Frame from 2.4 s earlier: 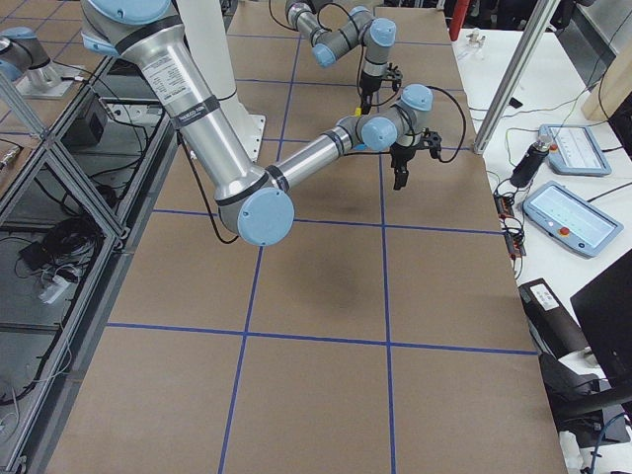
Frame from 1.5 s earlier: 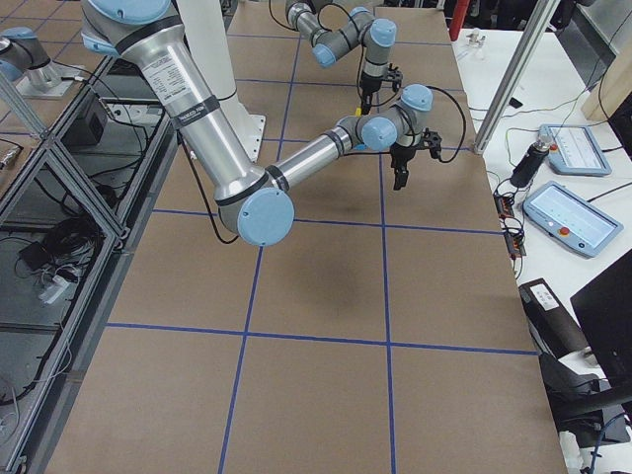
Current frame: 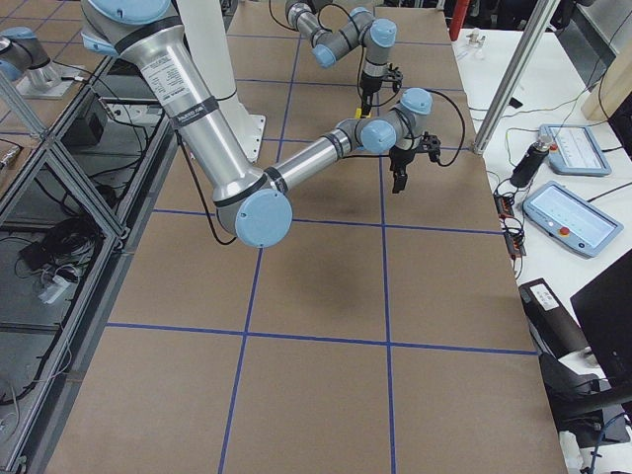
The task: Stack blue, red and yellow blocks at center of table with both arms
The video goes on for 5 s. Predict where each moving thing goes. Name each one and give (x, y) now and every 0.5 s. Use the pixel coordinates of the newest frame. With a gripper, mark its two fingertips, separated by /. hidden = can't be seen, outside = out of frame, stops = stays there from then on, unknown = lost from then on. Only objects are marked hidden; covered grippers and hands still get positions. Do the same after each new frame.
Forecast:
robot's left gripper: (363, 114)/(362, 122) (363, 114)/(362, 123) (363, 115)/(362, 123) (363, 109)/(362, 124) (364, 105)/(363, 118) (367, 72)/(366, 83) (374, 31)/(371, 43) (369, 9)/(364, 19) (366, 3)/(362, 13) outside/(363, 5) outside/(360, 2)
robot's right gripper: (392, 171)/(395, 191) (392, 170)/(395, 191) (392, 170)/(395, 191) (393, 170)/(396, 190) (394, 168)/(397, 189) (403, 182)/(409, 205) (403, 222)/(411, 248) (403, 254)/(409, 284) (392, 282)/(396, 314) (382, 282)/(382, 316) (379, 281)/(378, 315)

